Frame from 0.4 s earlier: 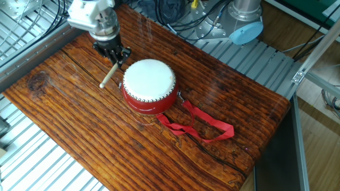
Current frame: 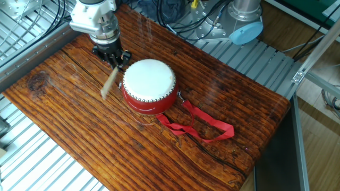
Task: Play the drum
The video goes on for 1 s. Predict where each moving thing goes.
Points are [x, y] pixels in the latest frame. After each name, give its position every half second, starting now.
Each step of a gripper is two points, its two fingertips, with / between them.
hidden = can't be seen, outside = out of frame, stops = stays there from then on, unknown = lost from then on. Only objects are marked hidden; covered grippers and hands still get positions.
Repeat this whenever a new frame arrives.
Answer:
gripper: [123, 70]/[113, 68] [122, 72]/[108, 70] [113, 67]/[112, 67]

